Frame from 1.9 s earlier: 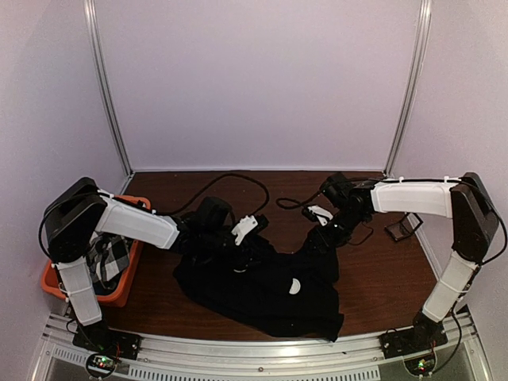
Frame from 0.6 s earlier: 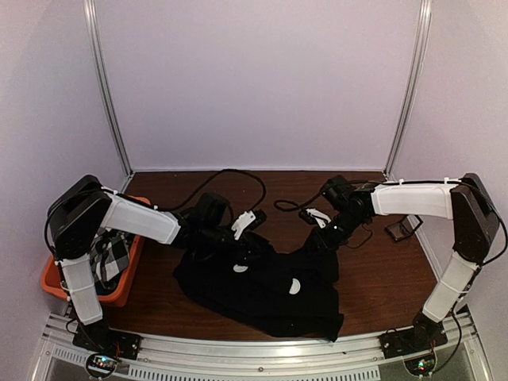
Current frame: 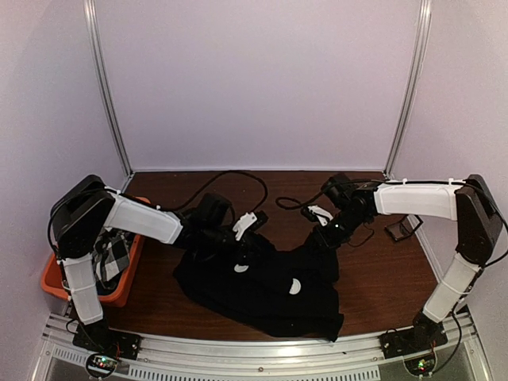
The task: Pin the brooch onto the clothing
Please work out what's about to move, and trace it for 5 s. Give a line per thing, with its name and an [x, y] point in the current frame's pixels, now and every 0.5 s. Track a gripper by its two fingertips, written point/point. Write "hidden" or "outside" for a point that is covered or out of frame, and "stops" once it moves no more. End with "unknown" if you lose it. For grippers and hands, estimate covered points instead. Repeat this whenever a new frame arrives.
black T-shirt: [266, 282] [273, 259] [279, 236] [295, 213] [311, 222] [278, 272] [277, 278] stops
round yellow and blue brooch: [241, 268] [236, 226] [230, 185] [218, 163] hidden hidden [288, 222] stops
round pale brooch: [294, 287] [303, 241] [311, 195] [325, 174] [346, 175] [308, 229] hidden hidden hidden hidden hidden
left gripper: [262, 252]/[260, 255] [256, 200]/[254, 204] [251, 149]/[249, 153] [246, 117]/[245, 121] [263, 139]/[264, 144] [267, 211]/[265, 215] [262, 213]/[259, 220] [254, 198]/[250, 206] [258, 203]/[254, 212] [261, 212]/[257, 221] [260, 216]/[257, 221]
right gripper: [314, 244]/[317, 247] [330, 191]/[332, 195] [347, 139]/[348, 143] [382, 104]/[382, 108] [376, 92]/[376, 96] [323, 188]/[326, 192] [330, 197]/[335, 198] [331, 195]/[340, 195] [335, 214]/[342, 216] [337, 235]/[345, 237] [333, 245]/[344, 247]

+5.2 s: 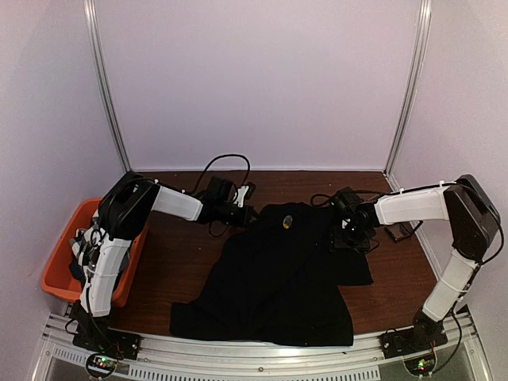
black T-shirt: [278, 279] [275, 273] [272, 267] [270, 264] stops
round yellow and blue brooch: [288, 222] [271, 218] [256, 214] [245, 210] [240, 208] [236, 206] [236, 206] hidden hidden [237, 209] [237, 209]
round pale brooch: hidden hidden [309, 222] [300, 219] [294, 217] [290, 214] stops
left gripper: [260, 217]/[257, 220] [242, 201]/[240, 205] [227, 194]/[225, 198] [218, 196]/[215, 200] [214, 198]/[211, 202] [214, 197]/[210, 202] [228, 200]/[223, 210] [247, 251]/[239, 261] [247, 259]/[240, 266] [242, 258]/[235, 265] [214, 226]/[206, 241]
right gripper: [332, 248]/[342, 249] [330, 241]/[339, 242] [331, 230]/[339, 231] [334, 224]/[342, 225] [335, 218]/[344, 220] [333, 209]/[344, 211] [317, 194]/[330, 195] [297, 201]/[309, 204] [297, 199]/[308, 203] [300, 194]/[310, 200] [317, 182]/[324, 192]

